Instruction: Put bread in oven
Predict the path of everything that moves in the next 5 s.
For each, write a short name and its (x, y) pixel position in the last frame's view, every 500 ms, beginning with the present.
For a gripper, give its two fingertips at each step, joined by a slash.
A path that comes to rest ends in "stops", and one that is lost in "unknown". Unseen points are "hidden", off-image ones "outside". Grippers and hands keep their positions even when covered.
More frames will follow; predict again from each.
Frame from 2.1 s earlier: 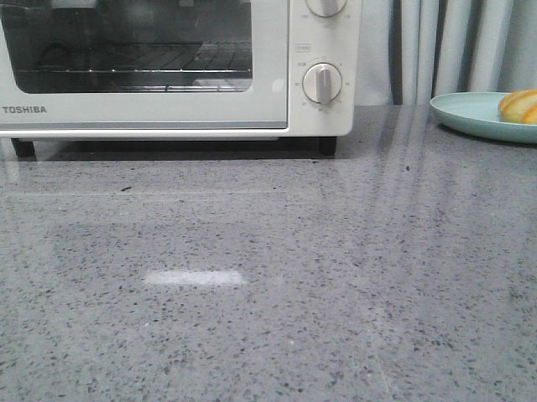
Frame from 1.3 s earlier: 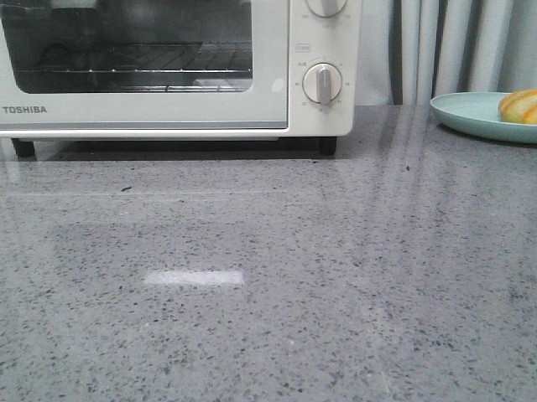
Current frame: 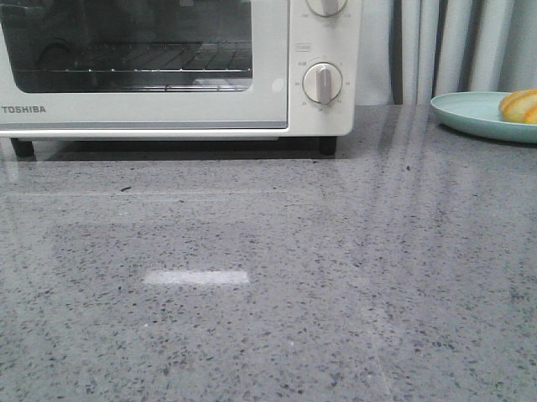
oven door with glass window: (143, 59) (143, 59) (143, 59) (143, 59) (142, 76) (141, 119) (140, 162) (139, 171) stops

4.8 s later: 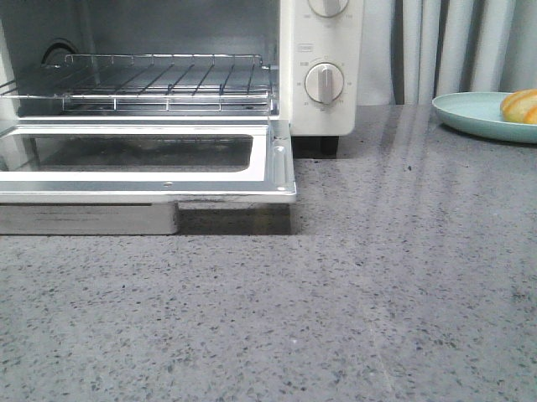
golden croissant: (525, 107) (525, 107) (525, 107) (516, 47) hidden (122, 29) (133, 39) (140, 49) (143, 54) stops
right gripper: outside (529, 16)/(535, 12) (514, 54)/(534, 51) outside outside (153, 29)/(122, 7) (162, 44)/(125, 16) (167, 59)/(123, 25) outside outside outside

